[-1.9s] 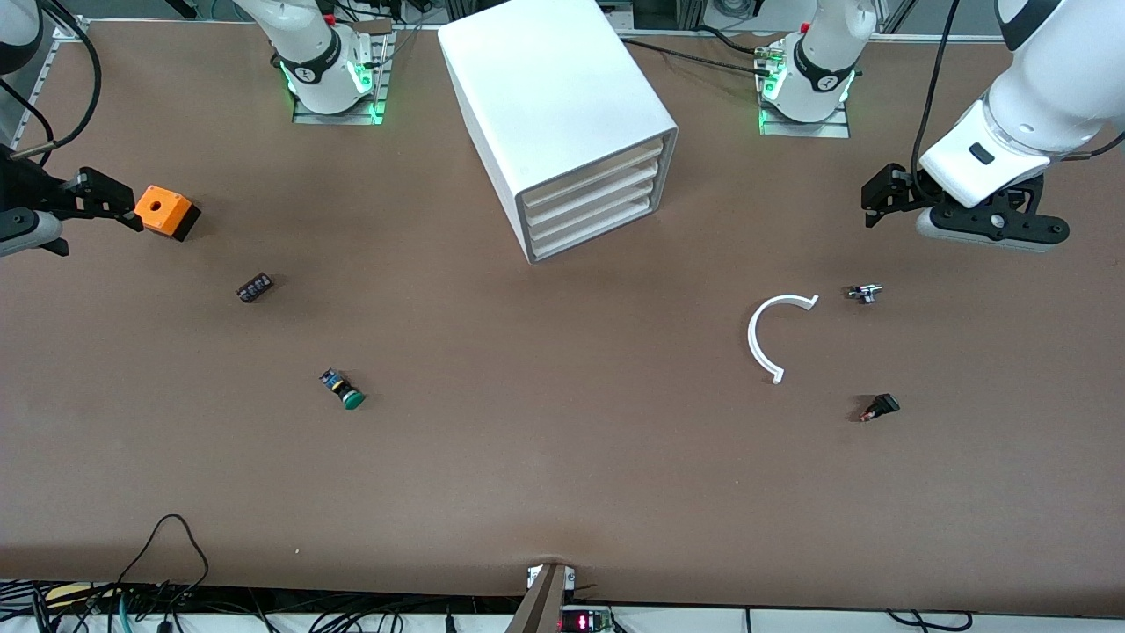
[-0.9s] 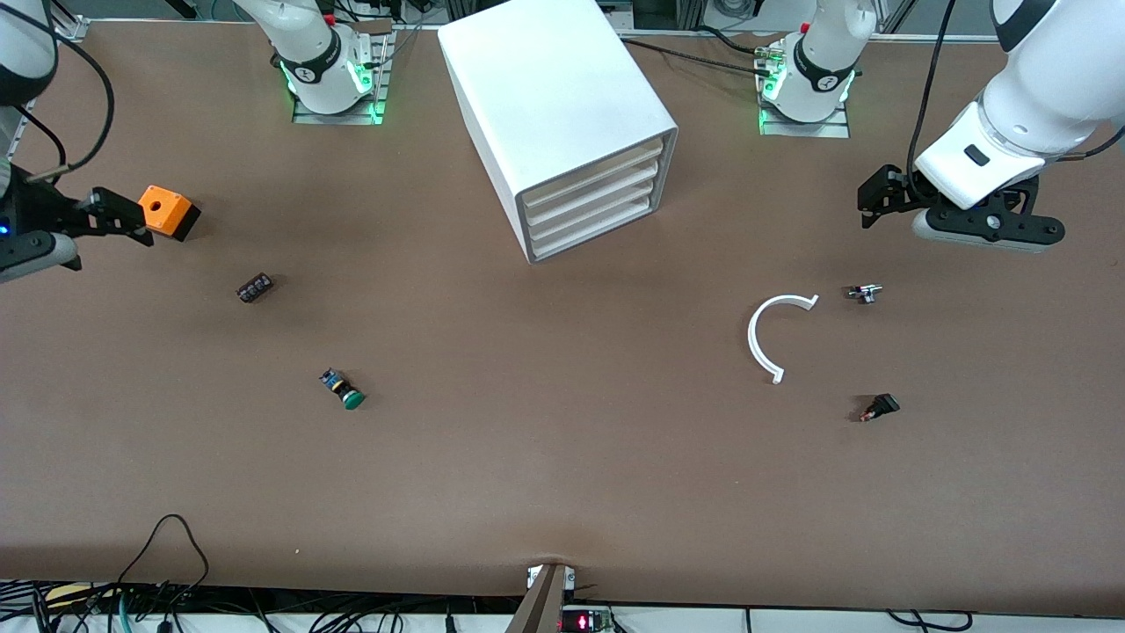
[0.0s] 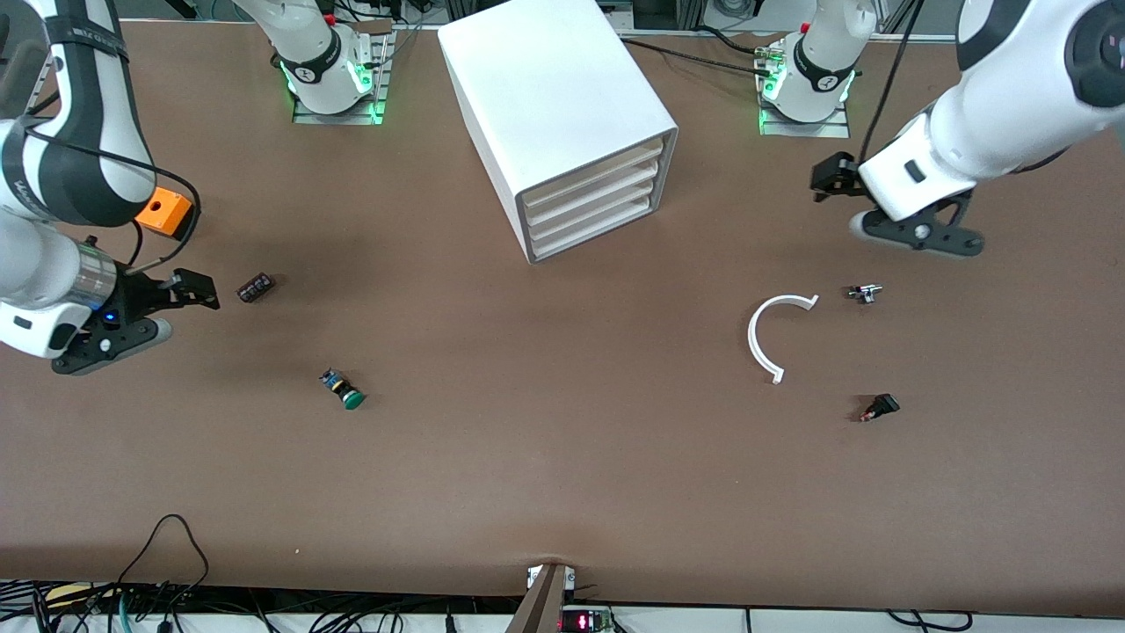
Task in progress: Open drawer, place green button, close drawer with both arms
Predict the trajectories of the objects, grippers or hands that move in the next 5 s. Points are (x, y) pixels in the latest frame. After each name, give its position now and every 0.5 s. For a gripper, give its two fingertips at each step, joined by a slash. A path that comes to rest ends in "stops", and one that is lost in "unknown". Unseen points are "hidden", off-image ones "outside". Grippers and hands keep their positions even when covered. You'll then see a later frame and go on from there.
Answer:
green push button: (343, 390) (343, 390) (343, 390) (343, 390) (343, 390) (343, 390) (343, 390) (345, 387) (315, 410) (296, 415) (328, 396)
white drawer: (573, 172) (573, 172) (573, 172) (573, 172) (573, 172) (573, 172) (573, 172) (573, 172) (573, 173) (575, 176) (599, 228)
robot's left gripper: (819, 196)/(884, 210) (717, 196)/(764, 217) (679, 231)/(708, 262) (641, 254)/(652, 284) (610, 228)/(612, 248) (614, 219)/(615, 227) (618, 211)/(618, 221) (618, 203)/(619, 215) (616, 198)/(616, 203) (619, 207)/(620, 211) (650, 258)/(651, 263)
robot's right gripper: (157, 327)/(212, 305) (196, 356)/(248, 328) (234, 371)/(280, 339) (277, 386)/(314, 349) (306, 397)/(336, 358) (314, 397)/(344, 359) (323, 392)/(341, 369) (327, 388)/(337, 375) (297, 410)/(309, 396) (282, 411)/(297, 396) (314, 389)/(330, 375)

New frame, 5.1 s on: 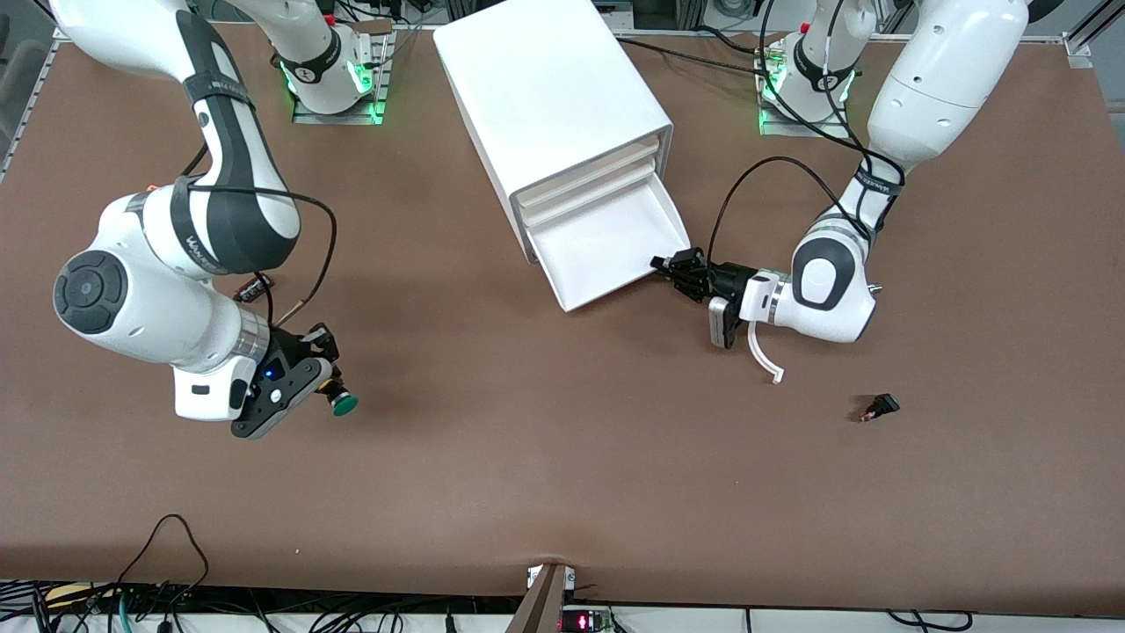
green push button: (334, 392) (424, 358) (499, 317) (564, 283) (596, 278) hidden hidden hidden hidden hidden (613, 273)
robot's left gripper: (651, 263)/(652, 268) (656, 272)/(660, 286) (698, 273)/(709, 305) (739, 251)/(760, 284) (787, 241)/(820, 272) (798, 245)/(857, 257) (778, 229)/(845, 233) (776, 234)/(842, 237) (773, 234)/(839, 238) (771, 233)/(837, 237) (762, 230)/(828, 235)
robot's right gripper: (317, 387)/(334, 373) (403, 361)/(417, 344) (475, 324)/(484, 305) (541, 290)/(545, 271) (578, 289)/(580, 271) (582, 291)/(583, 274) (591, 291)/(591, 275) (596, 288)/(596, 272) (600, 284)/(600, 268) (600, 294)/(599, 259) (567, 322)/(572, 273)

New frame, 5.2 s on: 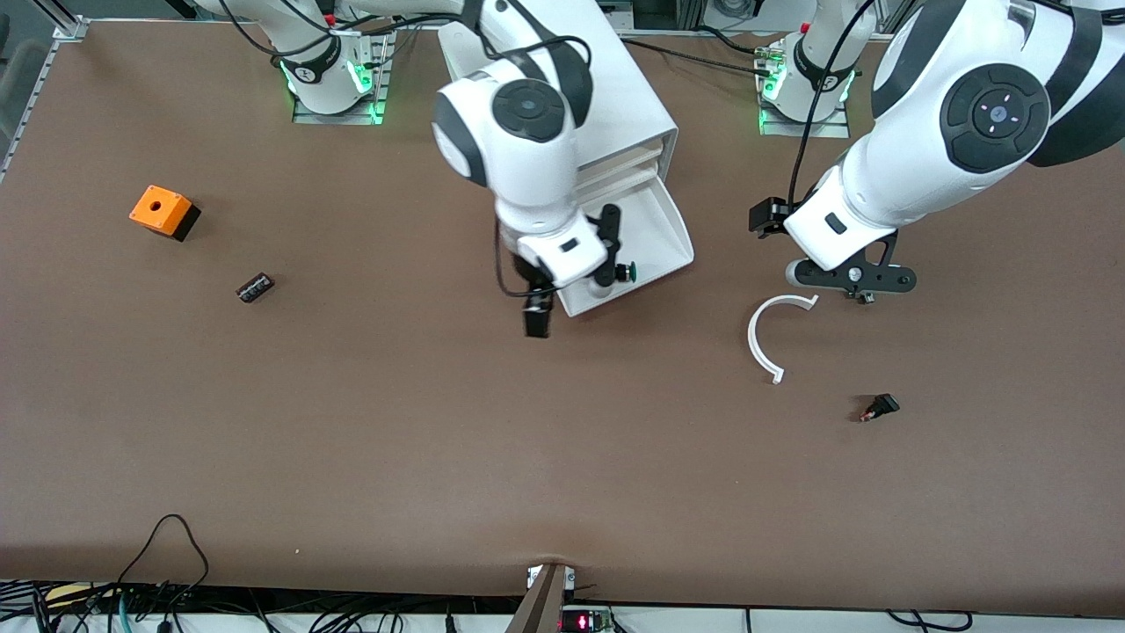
white drawer: (606, 243) (606, 243) (606, 243) (606, 243) (606, 243) (604, 238) (594, 218) (582, 192) (575, 175) stops
robot's left gripper: (762, 232)/(827, 237) (735, 248)/(799, 252) (661, 312)/(716, 305) (620, 338)/(669, 326) (613, 332)/(656, 317) (601, 310)/(643, 295) (592, 280)/(635, 267) (572, 254)/(615, 241) (563, 237)/(606, 224) (563, 235)/(605, 222) (569, 249)/(612, 234)
robot's right gripper: (537, 337)/(548, 286) (463, 345)/(510, 306) (351, 337)/(413, 320) (191, 336)/(258, 334) (89, 307)/(155, 298) (46, 285)/(115, 269) (49, 282)/(119, 265) (40, 278)/(112, 262) (28, 240)/(101, 224) (39, 235)/(111, 219) (53, 223)/(123, 206)

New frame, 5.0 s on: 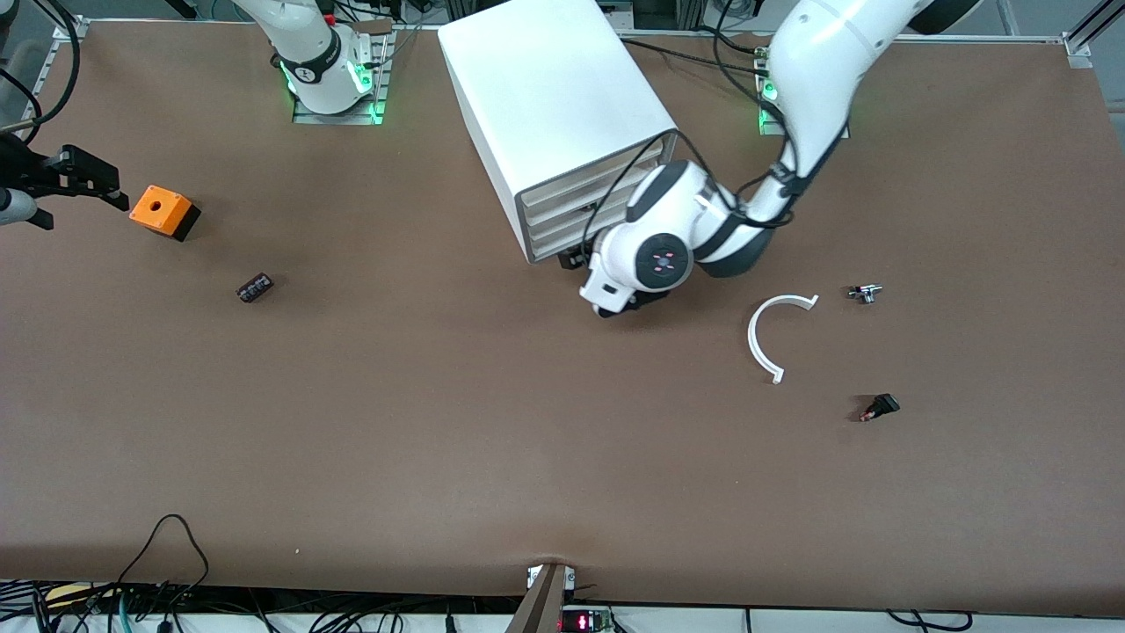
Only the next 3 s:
robot's left gripper: (570, 251)/(614, 236) (637, 276)/(689, 263) (737, 286)/(800, 284) (841, 269)/(910, 277) (884, 248)/(954, 259) (885, 240)/(954, 250) (893, 241)/(963, 251)

